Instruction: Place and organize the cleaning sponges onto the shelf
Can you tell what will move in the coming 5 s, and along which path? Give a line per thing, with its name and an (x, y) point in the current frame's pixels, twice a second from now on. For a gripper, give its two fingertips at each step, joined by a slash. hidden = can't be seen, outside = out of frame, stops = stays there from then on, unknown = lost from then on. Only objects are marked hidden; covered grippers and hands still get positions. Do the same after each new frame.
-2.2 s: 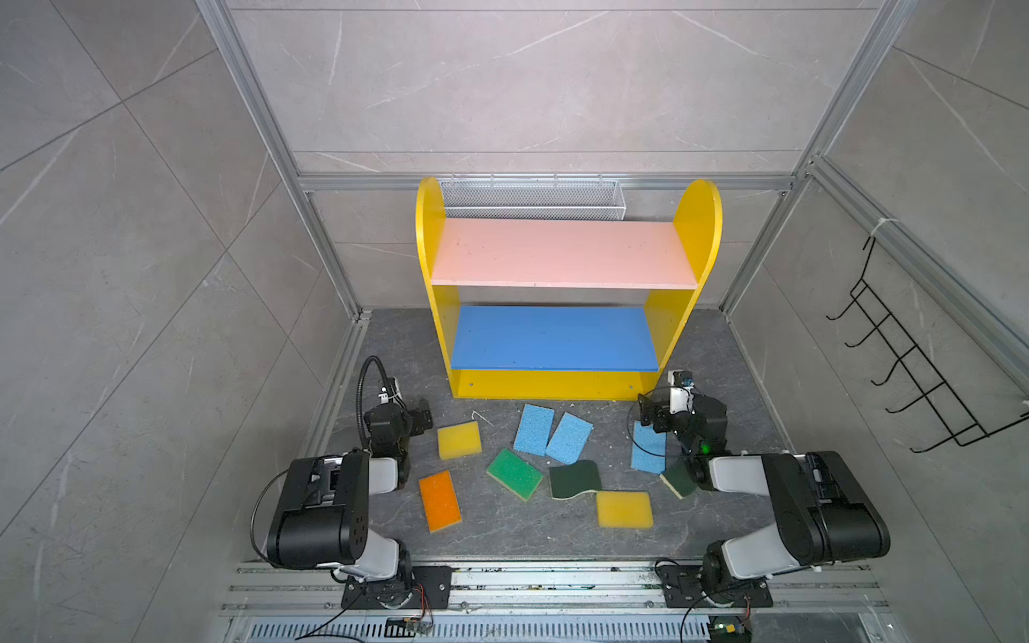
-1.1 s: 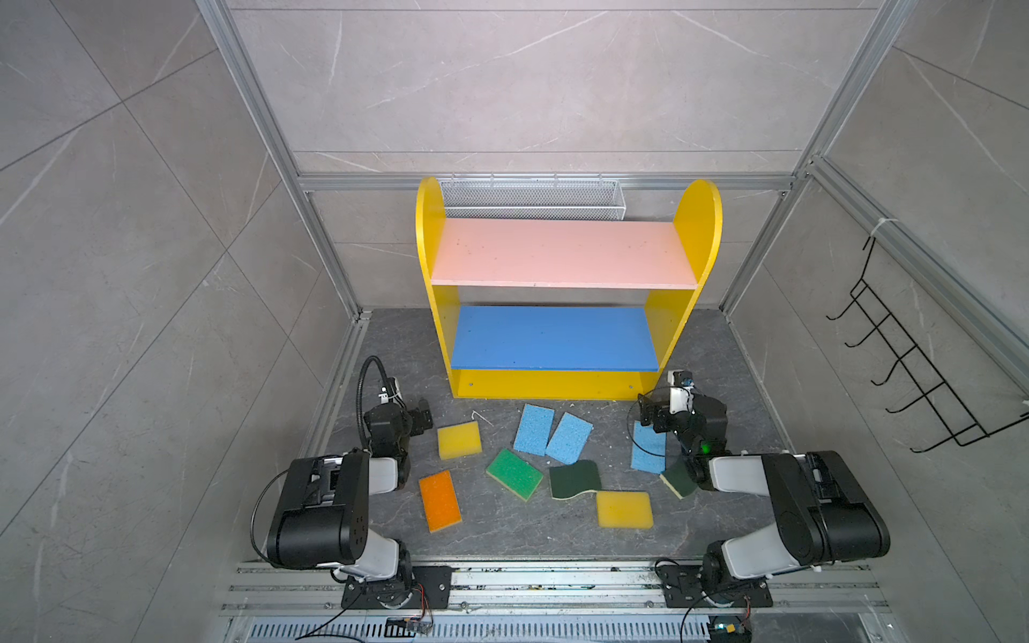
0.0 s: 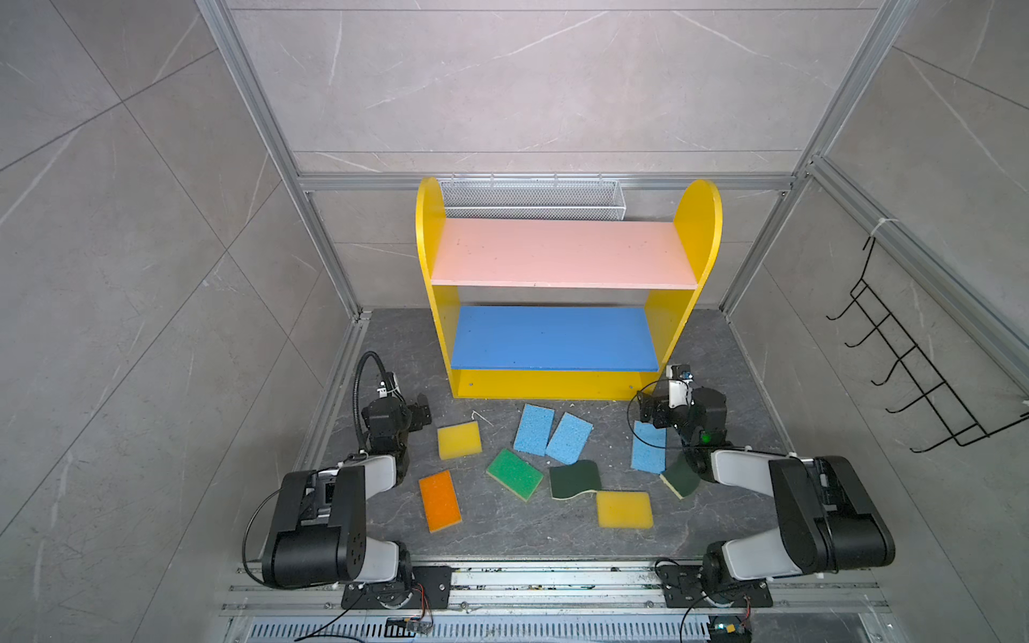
light blue sponge: (648, 447) (648, 447) (648, 447) (648, 447) (648, 447) (648, 447) (648, 447) (648, 447) (645, 446) (625, 445) (622, 445)
left gripper: (376, 402)/(423, 397) (387, 390)/(438, 389) (387, 394)/(439, 390) (389, 409)/(440, 401) (395, 419)/(445, 411) (398, 423)/(448, 415) (400, 425)/(449, 417) (402, 426)/(449, 418) (398, 429)/(446, 419) stops
right gripper: (641, 397)/(688, 395) (653, 392)/(702, 393) (660, 399)/(708, 401) (651, 411)/(698, 414) (638, 423)/(684, 427) (631, 430)/(675, 435) (629, 433)/(671, 439) (629, 436)/(668, 442) (627, 434)/(665, 439) (609, 435)/(645, 440) (605, 436)/(641, 441)

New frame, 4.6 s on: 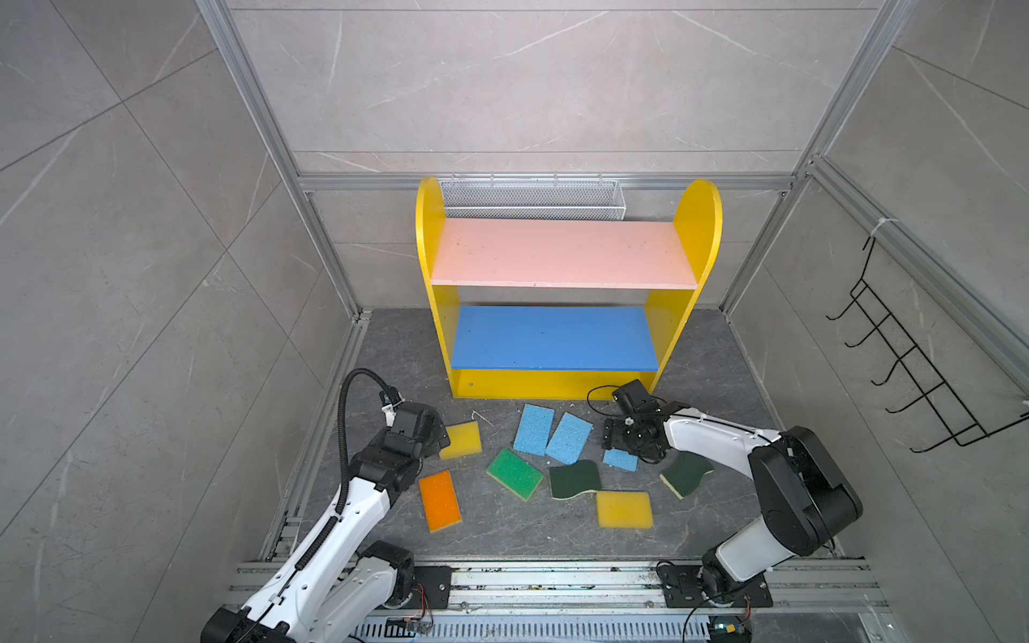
light blue sponge: (622, 445) (622, 445) (621, 445) (620, 448) (626, 450) (622, 429) (612, 393) (604, 346) (618, 292) (642, 255) (642, 239)
left gripper: (396, 432)/(442, 421) (397, 433)/(445, 422) (399, 434)/(447, 423) (400, 434)/(449, 423) (400, 430)/(449, 418) (395, 421)/(449, 409) (392, 414)/(449, 400) (392, 409)/(450, 394) (394, 398)/(451, 386) (396, 386)/(455, 373) (395, 382)/(454, 368)
right gripper: (606, 436)/(641, 440) (605, 437)/(641, 441) (604, 438)/(639, 443) (603, 442)/(638, 446) (609, 444)/(645, 446) (603, 428)/(642, 428) (593, 397)/(635, 394) (586, 355)/(632, 348) (597, 302)/(645, 297) (621, 261)/(668, 260) (619, 244)/(666, 245)

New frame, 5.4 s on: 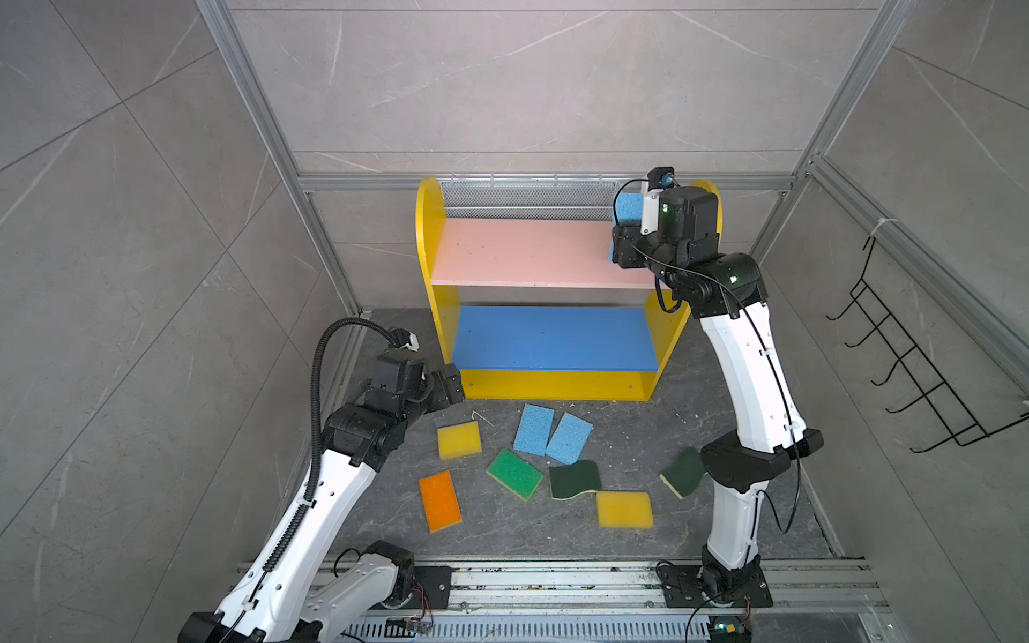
light blue sponge: (638, 228) (650, 230) (648, 237) (648, 241) stops
right gripper: (614, 233)/(661, 236) (627, 233)/(674, 236) (626, 240)/(671, 241) (625, 243)/(670, 243) (624, 245)/(670, 245) (624, 246)/(670, 246) (621, 246)/(673, 246) stops

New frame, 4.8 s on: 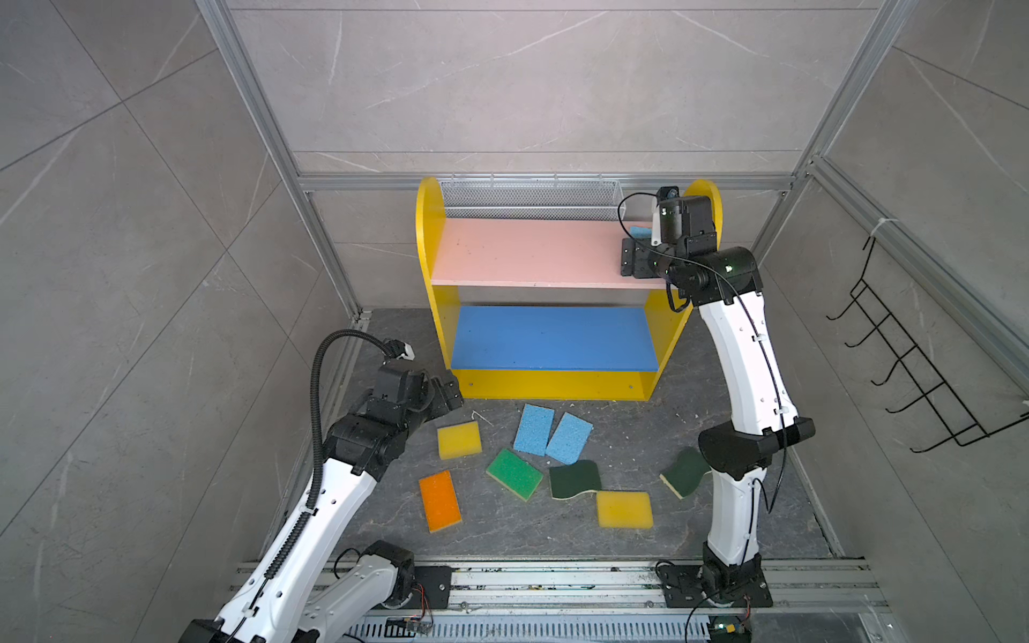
left gripper: (392, 387)/(452, 375) (389, 392)/(450, 379) (389, 392)/(451, 379) (389, 389)/(452, 376) (389, 390)/(451, 377) (386, 399)/(450, 385) (393, 412)/(456, 404) (423, 420)/(479, 420) (466, 424)/(512, 432) (506, 427)/(543, 443) (523, 426)/(559, 444)
right gripper: (624, 248)/(680, 248) (625, 249)/(680, 248) (622, 250)/(680, 248) (623, 254)/(682, 252) (630, 262)/(692, 259) (631, 285)/(696, 282) (637, 330)/(702, 326) (638, 371)/(700, 367) (635, 403)/(689, 400) (629, 424)/(678, 422) (624, 426)/(673, 426)

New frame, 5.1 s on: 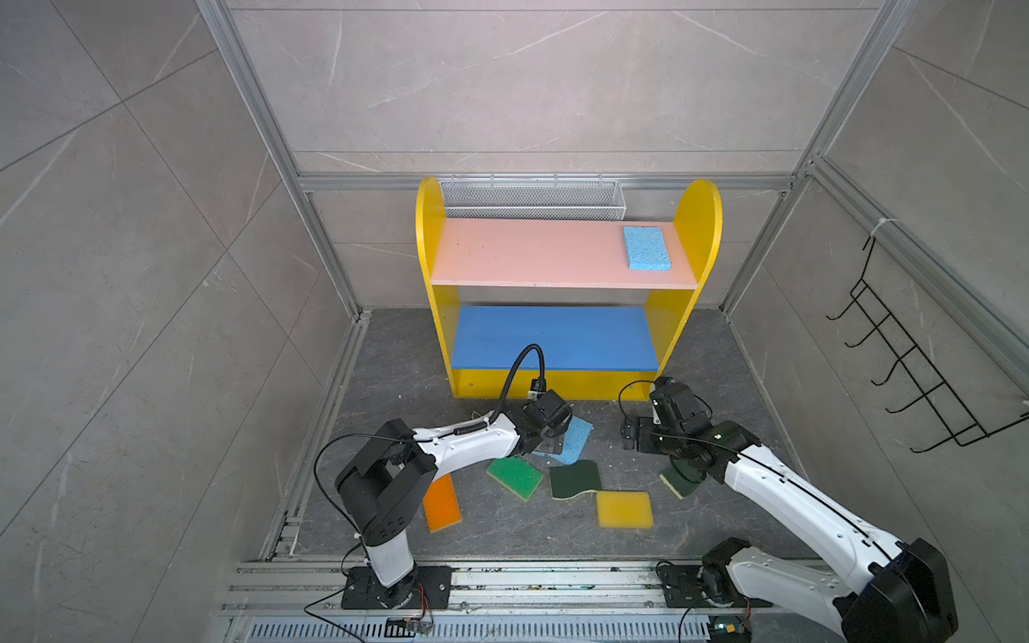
light blue sponge: (534, 429) (540, 431) (541, 432) (538, 434) (532, 437) (531, 437) (531, 437) (531, 438) (531, 416) (531, 378) (531, 340)
left gripper: (526, 426)/(561, 444) (523, 426)/(558, 442) (524, 427)/(558, 442) (521, 430)/(553, 443) (516, 432)/(547, 444) (516, 432)/(547, 444) (516, 432)/(547, 444) (515, 432)/(547, 444) (512, 412)/(547, 424) (509, 378)/(547, 391) (505, 343)/(547, 359)

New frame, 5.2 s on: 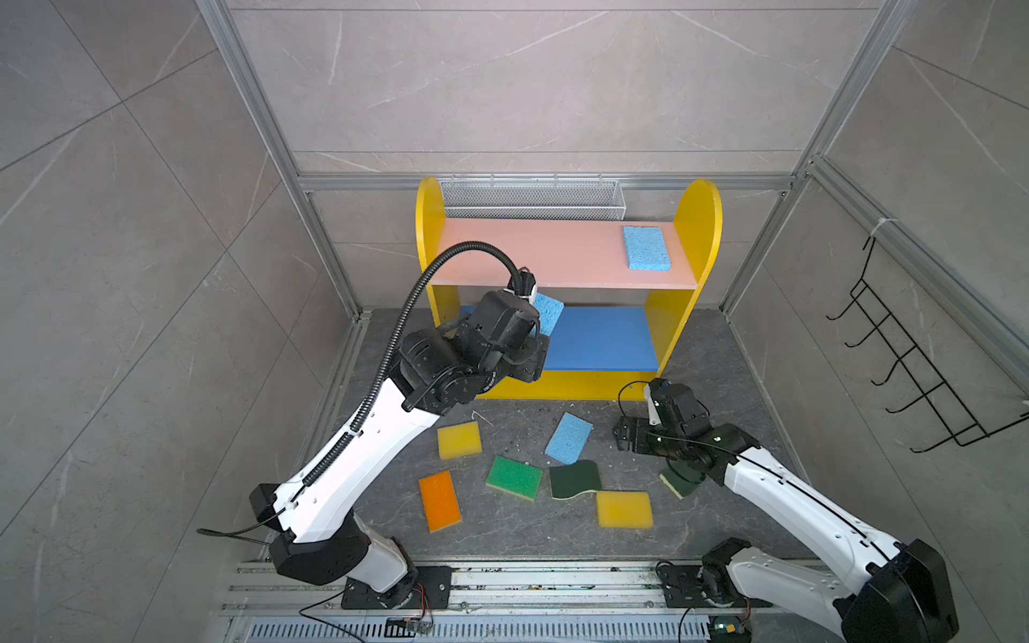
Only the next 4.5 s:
light blue sponge: (531, 325) (519, 292) (506, 256) (498, 237) (496, 235) (492, 235) (489, 236) (486, 239) hidden hidden
left gripper: (503, 330)/(547, 346) (493, 297)/(539, 310) (480, 264)/(528, 272) (475, 245)/(520, 251) (473, 241)/(519, 246) (470, 241)/(516, 245) (466, 241)/(513, 243) (464, 241)/(512, 243) (456, 242)/(516, 241) (451, 243)/(518, 239)

